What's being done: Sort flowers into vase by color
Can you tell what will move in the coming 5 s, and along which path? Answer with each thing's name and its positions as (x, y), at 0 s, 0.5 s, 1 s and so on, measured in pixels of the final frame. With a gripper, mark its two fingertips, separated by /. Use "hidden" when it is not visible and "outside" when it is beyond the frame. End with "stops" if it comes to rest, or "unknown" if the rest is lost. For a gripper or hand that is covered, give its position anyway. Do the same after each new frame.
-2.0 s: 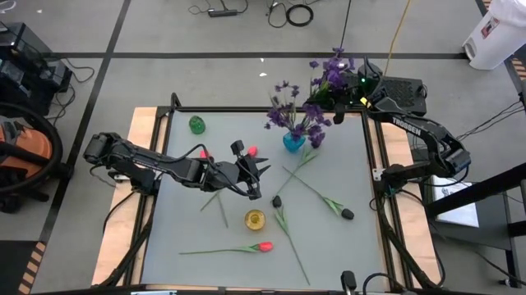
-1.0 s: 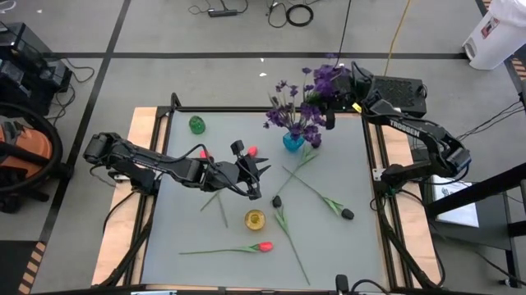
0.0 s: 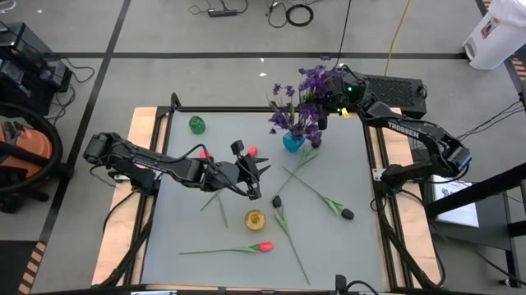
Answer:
purple flower sprig: (315, 88) (313, 90) (306, 102) stops
robot's right gripper: (297, 106)/(297, 106) (297, 106)/(298, 104) (298, 108)/(299, 100) (305, 106)/(307, 97) (320, 106)/(322, 95) (333, 112)/(336, 101) (340, 131)/(342, 121) (338, 151)/(337, 141) (335, 167)/(333, 156) (328, 185)/(328, 175) (329, 196)/(332, 186)

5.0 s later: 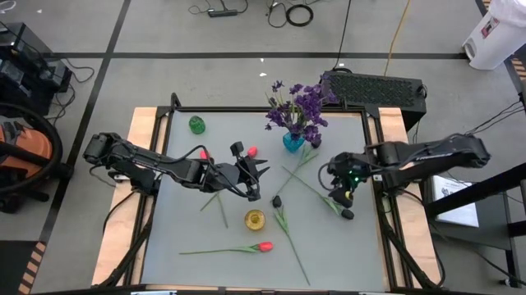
black tulip: (325, 199) (325, 199) (325, 199) (325, 199) (325, 199) (326, 199) (326, 198) (326, 199) (326, 200) (324, 200) (309, 194)
robot's left gripper: (267, 161)/(269, 167) (267, 161)/(269, 167) (267, 161)/(269, 166) (267, 161)/(269, 166) (268, 163)/(270, 169) (268, 164)/(270, 170) (268, 164)/(270, 170) (268, 164)/(270, 170) (268, 164)/(270, 170) (270, 168)/(270, 175) (265, 175)/(265, 181)
robot's right gripper: (329, 196)/(332, 186) (327, 204)/(330, 193) (327, 205)/(332, 193) (326, 200)/(330, 188) (325, 201)/(329, 190) (328, 202)/(332, 191) (329, 206)/(332, 196) (331, 203)/(331, 202) (331, 203)/(331, 203) (329, 203)/(329, 203) (311, 199)/(311, 198)

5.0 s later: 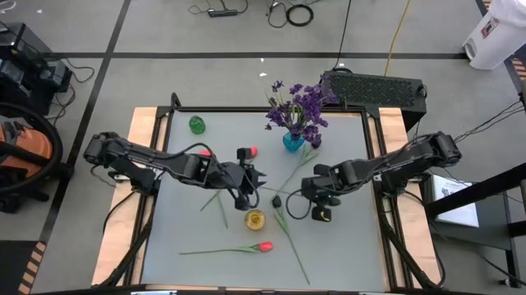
black tulip: (309, 194) (298, 183) (287, 179) (279, 177) (275, 176) (273, 176) (272, 176) (272, 175) (271, 174) (270, 165) (261, 151)
robot's left gripper: (265, 175)/(265, 181) (257, 174)/(256, 181) (254, 171)/(253, 177) (258, 175)/(258, 181) (258, 175)/(258, 181) (258, 176)/(258, 182) (258, 180)/(258, 182) (256, 182)/(256, 182) (255, 178)/(255, 178) (252, 169)/(252, 169) (239, 151)/(239, 151)
robot's right gripper: (311, 199)/(311, 198) (301, 186)/(301, 186) (292, 182)/(292, 182) (286, 179)/(286, 178) (284, 178)/(284, 177) (280, 176)/(280, 176) (280, 177)/(280, 176) (280, 177)/(280, 176) (281, 180)/(280, 173) (279, 182)/(278, 172) (286, 178)/(285, 167)

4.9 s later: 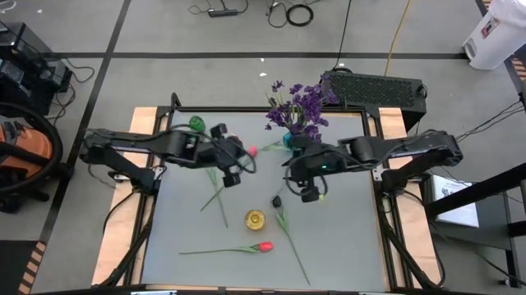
black tulip: (265, 148) (249, 161) (233, 162) (233, 161) (232, 157) (243, 160) (254, 163) (265, 167) (272, 171) (277, 174) (279, 174)
robot's left gripper: (243, 153)/(243, 153) (220, 156)/(220, 156) (201, 168)/(201, 168) (206, 169)/(206, 169) (213, 169)/(213, 169) (226, 171)/(226, 171) (239, 171)/(239, 171) (251, 174)/(251, 175) (256, 177)/(255, 178) (264, 180)/(264, 181) (264, 182)/(264, 182)
robot's right gripper: (284, 177)/(283, 166) (302, 178)/(300, 166) (320, 176)/(318, 164) (322, 180)/(320, 169) (316, 178)/(316, 167) (301, 175)/(301, 164) (288, 171)/(289, 160) (270, 175)/(271, 164) (268, 177)/(268, 166) (269, 181)/(268, 170) (269, 177)/(269, 174)

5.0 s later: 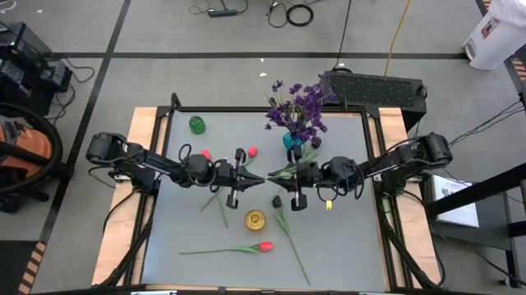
robot's left gripper: (264, 182)/(264, 182) (265, 181)/(265, 182) (265, 186)/(264, 192) (265, 187)/(264, 193) (265, 185)/(264, 190) (265, 181)/(265, 186) stops
robot's right gripper: (269, 177)/(269, 174) (268, 176)/(268, 176) (265, 181)/(265, 181) (265, 184)/(265, 184) (265, 185)/(265, 185) (264, 178)/(264, 178) stops

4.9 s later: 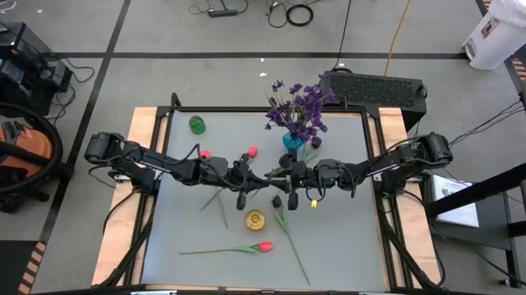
black tulip: (274, 175) (273, 175) (270, 171) (256, 152) (234, 128) (204, 99) (184, 77) (178, 64) (184, 56) (190, 59) (188, 67)
robot's left gripper: (268, 185)/(268, 185) (268, 184)/(268, 185) (268, 184)/(268, 185) (256, 167)/(256, 167) (233, 142)/(233, 142) (209, 113)/(209, 114) (189, 93)/(189, 93) (179, 80)/(180, 81) (189, 73)/(190, 74) (197, 78)/(197, 78) (195, 86)/(196, 87)
robot's right gripper: (264, 180)/(264, 176) (265, 184)/(266, 175) (285, 185)/(284, 175) (292, 181)/(292, 171) (296, 198)/(295, 188) stops

